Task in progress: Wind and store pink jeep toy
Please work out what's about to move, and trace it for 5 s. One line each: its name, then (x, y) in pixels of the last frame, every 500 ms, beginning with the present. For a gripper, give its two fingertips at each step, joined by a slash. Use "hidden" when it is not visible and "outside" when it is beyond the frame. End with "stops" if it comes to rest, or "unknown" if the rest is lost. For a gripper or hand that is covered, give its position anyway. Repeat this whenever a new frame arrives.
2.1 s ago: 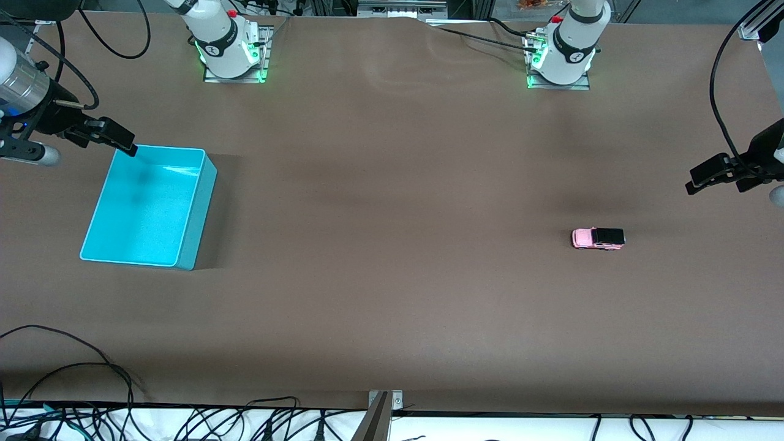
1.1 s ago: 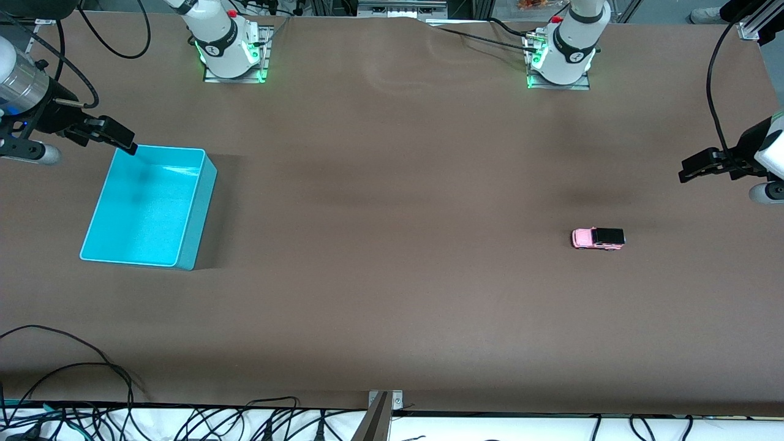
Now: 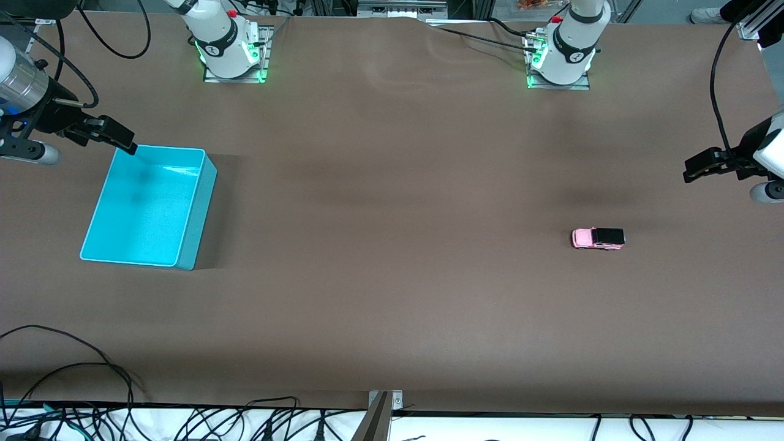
robot's left gripper: (688, 177)/(736, 175) (685, 177)/(734, 175) (673, 179)/(721, 179) (672, 180)/(720, 179) (672, 180)/(720, 179) (672, 180)/(720, 179) (668, 180)/(715, 180) (666, 192)/(706, 176) (657, 222)/(680, 190) (643, 248)/(646, 210) (618, 262)/(615, 227)

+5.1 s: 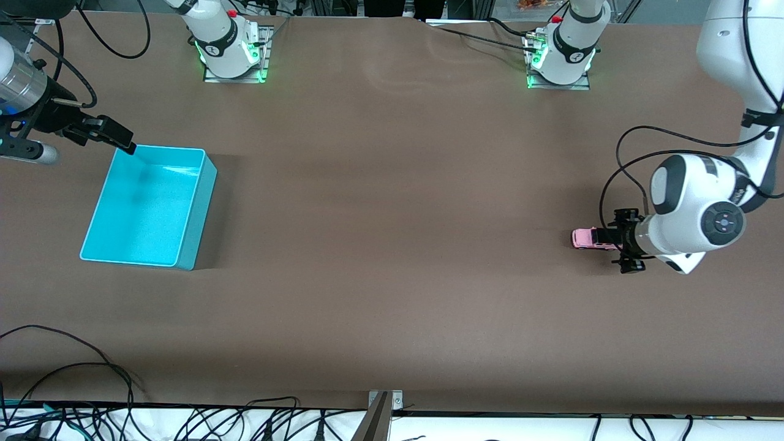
pink toy jeep: (598, 239) (598, 239) (599, 241) (578, 240) (537, 233) (515, 230) (530, 232) (574, 238) (603, 240) (586, 239) (530, 237)
robot's left gripper: (614, 261)/(610, 227) (606, 254)/(602, 223) (604, 248)/(601, 231) (593, 250)/(591, 232) (539, 239)/(536, 222) (515, 238)/(513, 221) (531, 240)/(529, 223) (581, 247)/(579, 230) (617, 249)/(615, 233) (636, 253)/(635, 221) (672, 252)/(675, 215)

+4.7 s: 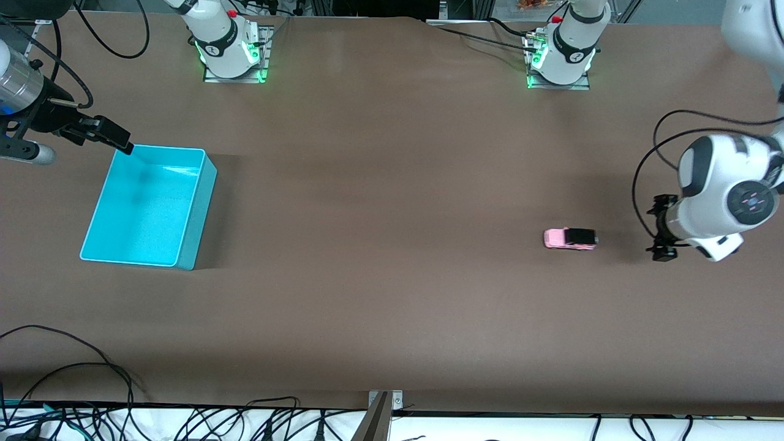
pink toy jeep: (571, 239) (501, 235) (391, 228) (309, 223) (268, 220) (227, 217) stops
robot's left gripper: (650, 249)/(650, 215) (687, 259)/(697, 222) (698, 259)/(737, 238) (683, 250)/(730, 244) (678, 212)/(728, 210) (676, 209)/(724, 207) (695, 209)/(743, 205) (696, 211)/(743, 206) (691, 212)/(736, 206) (695, 210)/(741, 204) (702, 211)/(747, 203)
robot's right gripper: (82, 142)/(126, 150) (82, 140)/(126, 149) (82, 140)/(126, 149) (82, 140)/(126, 149) (82, 140)/(126, 148) (85, 139)/(127, 151) (120, 157)/(149, 184) (178, 182)/(188, 215) (213, 195)/(213, 226) (225, 206)/(222, 235) (226, 213)/(224, 229)

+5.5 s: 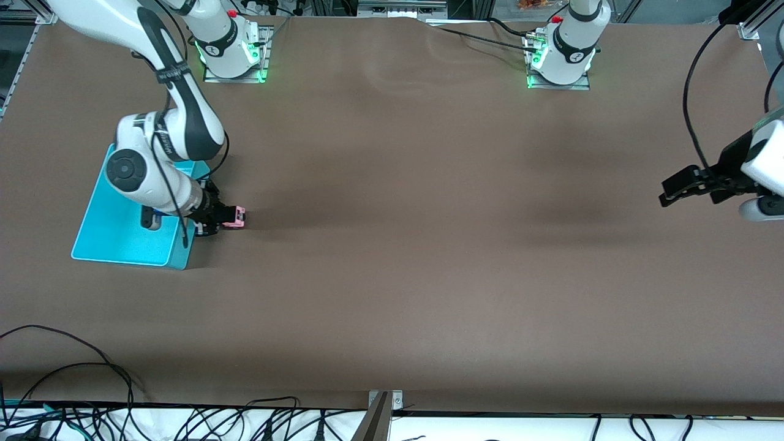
pink toy jeep: (220, 216) (172, 211) (136, 205) (146, 205) (153, 208) stops
robot's left gripper: (666, 201)/(713, 198) (725, 184)/(770, 176) (719, 174)/(765, 167) (718, 185)/(761, 177) (740, 202)/(780, 190) (709, 203)/(751, 195) (653, 192)/(697, 188) (656, 184)/(703, 180) (633, 176)/(681, 173) (638, 177)/(685, 173) (643, 181)/(689, 177)
robot's right gripper: (217, 209)/(216, 226) (161, 202)/(160, 221) (131, 197)/(130, 215) (144, 200)/(142, 217) (149, 199)/(147, 215) (145, 192)/(141, 224) (102, 177)/(108, 213) (60, 169)/(92, 198) (47, 161)/(98, 170) (34, 142)/(88, 141) (45, 133)/(98, 131)

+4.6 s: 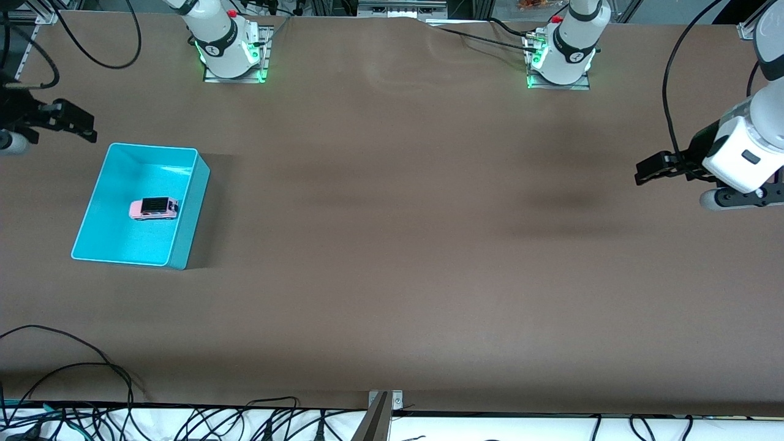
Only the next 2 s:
robot's right gripper: (37, 137)/(91, 136) (47, 132)/(99, 130) (51, 130)/(102, 128) stops

